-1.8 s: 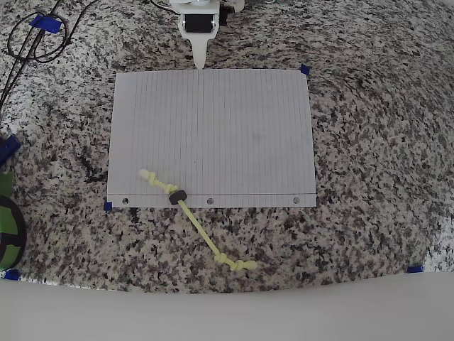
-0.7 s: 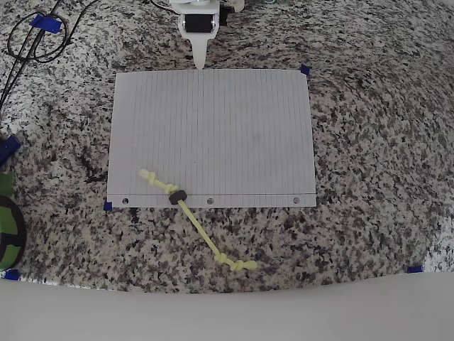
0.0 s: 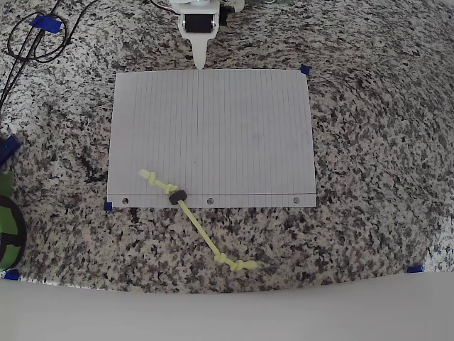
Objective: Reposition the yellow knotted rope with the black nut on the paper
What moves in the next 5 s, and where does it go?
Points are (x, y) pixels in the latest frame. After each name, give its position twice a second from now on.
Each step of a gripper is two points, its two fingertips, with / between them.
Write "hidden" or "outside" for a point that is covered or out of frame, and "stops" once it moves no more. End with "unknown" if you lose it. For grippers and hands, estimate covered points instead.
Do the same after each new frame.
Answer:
white robot gripper: (200, 68)/(200, 66) (198, 78)/(198, 75) (196, 89)/(196, 86) (190, 107)/(190, 104) (172, 147)/(173, 143) (157, 173)/(159, 167) (144, 180)/(150, 168) (137, 181)/(148, 164) (141, 185)/(152, 166) (145, 188)/(155, 169) (148, 185)/(154, 172)

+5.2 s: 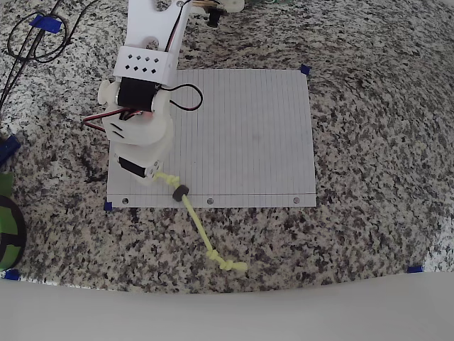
yellow knotted rope with black nut: (195, 219) (169, 196) (143, 173) (107, 140) (79, 102) (150, 123) (171, 125) (192, 127) (200, 128) stops
white robot gripper: (149, 183)/(154, 173) (122, 163)/(129, 155) (95, 143)/(103, 137) (64, 113)/(73, 108) (45, 74)/(53, 74) (148, 109)/(145, 104) (198, 103)/(183, 103) (248, 98)/(221, 102) (256, 102)/(228, 105) (197, 126)/(189, 120) (149, 142)/(161, 128)

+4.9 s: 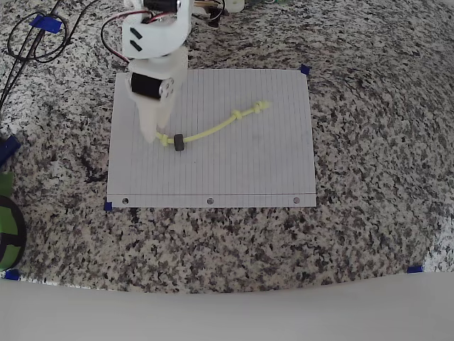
yellow knotted rope with black nut: (200, 128) (200, 128) (200, 128) (200, 128) (201, 127) (202, 129) (171, 116) (127, 90) (102, 77) (130, 85) (159, 94)
white robot gripper: (150, 142)/(162, 128) (146, 141)/(160, 126) (142, 139)/(157, 125) (141, 140)/(156, 125) (144, 140)/(156, 127) (147, 138)/(155, 128) (121, 107)/(129, 101) (91, 63)/(100, 61) (73, 48)/(82, 49) (119, 71)/(119, 68) (174, 89)/(164, 85)

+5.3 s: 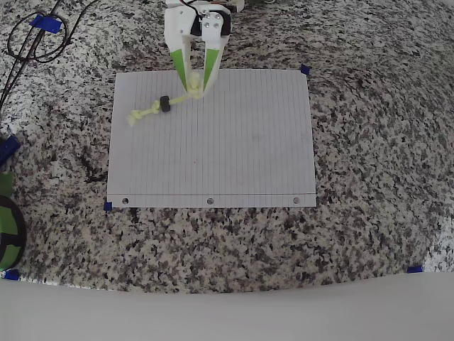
yellow knotted rope with black nut: (170, 101) (189, 104) (200, 105) (206, 105) (210, 105) (213, 107) stops
white robot gripper: (203, 94)/(189, 93) (235, 93)/(222, 95) (253, 90)/(241, 95) (262, 85)/(251, 93) (274, 83)/(257, 93) (282, 83)/(260, 93) (243, 92)/(230, 97) (200, 113)/(196, 110) (174, 136)/(176, 126) (159, 143)/(163, 127) (171, 132)/(172, 121)

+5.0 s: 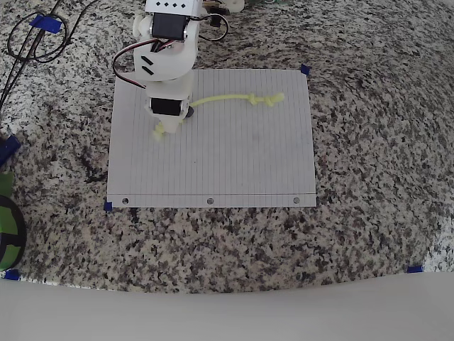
white robot gripper: (171, 132)/(172, 121) (164, 115)/(165, 105) (153, 140)/(157, 126) (192, 79)/(193, 75) (201, 72)/(201, 69) (207, 68)/(207, 66) stops

